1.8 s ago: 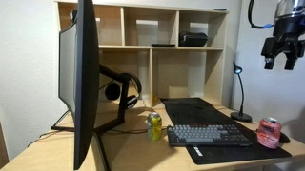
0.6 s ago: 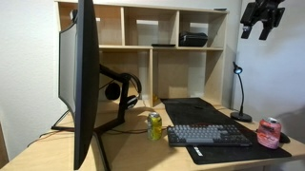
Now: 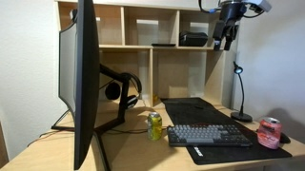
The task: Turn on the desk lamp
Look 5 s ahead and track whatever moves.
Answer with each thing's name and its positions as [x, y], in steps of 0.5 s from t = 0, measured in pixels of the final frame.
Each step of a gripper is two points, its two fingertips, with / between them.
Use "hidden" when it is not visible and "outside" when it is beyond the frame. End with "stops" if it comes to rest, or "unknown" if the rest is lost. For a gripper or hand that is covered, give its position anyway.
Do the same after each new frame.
gripper: [226, 50]/[217, 51] [227, 53]/[221, 56] [213, 65]/[206, 70] [211, 65]/[205, 70] [203, 70]/[200, 75] [203, 70]/[200, 75] [200, 83]/[197, 88] [206, 89]/[202, 92] [207, 92]/[203, 95] [203, 95]/[199, 99] [201, 95]/[196, 100]

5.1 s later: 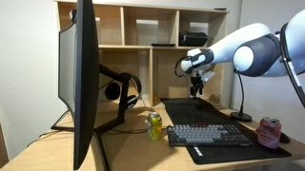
gripper: [201, 95]/[196, 100] [199, 98]/[194, 104] [202, 96]/[197, 102] [209, 97]/[203, 103] [207, 99]/[202, 105] [206, 100]/[201, 105] [203, 103]/[201, 108] [206, 104]/[203, 109] [201, 106]/[203, 111] stops

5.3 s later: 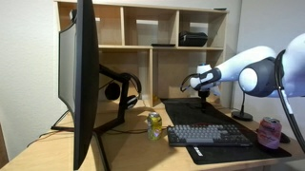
black gooseneck desk lamp: [243, 94] [243, 94] [242, 94] [242, 94] [242, 94] [242, 94] [242, 94] [242, 94] [243, 94] [246, 93] [249, 93]
gripper: [203, 105]/[204, 112] [202, 105]/[203, 112] [199, 107]/[199, 113] [198, 111]/[199, 115] [199, 111]/[199, 115] [199, 112]/[200, 116] [201, 114]/[202, 115] [201, 112]/[201, 113] [200, 107]/[199, 108] stops

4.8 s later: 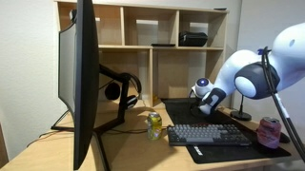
gripper: [201, 105]/[200, 107] [200, 106]/[199, 109] [200, 104]/[200, 111] [196, 102]/[194, 109] [197, 100]/[195, 106] [195, 105]/[194, 107] [198, 102]/[195, 105] [202, 106]/[199, 109] [201, 104]/[198, 107] [202, 104]/[199, 108] [199, 105]/[197, 110]

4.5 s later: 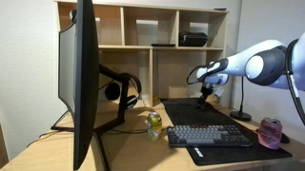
gripper: [202, 104]/[199, 108] [199, 105]/[197, 110] [198, 104]/[197, 109] [200, 105]/[198, 110] [202, 108]/[200, 113] [200, 110]/[199, 114] [197, 110]/[196, 113] [198, 113]/[197, 113] [200, 113]/[199, 112] [200, 113]/[199, 112] [197, 112]/[196, 111]

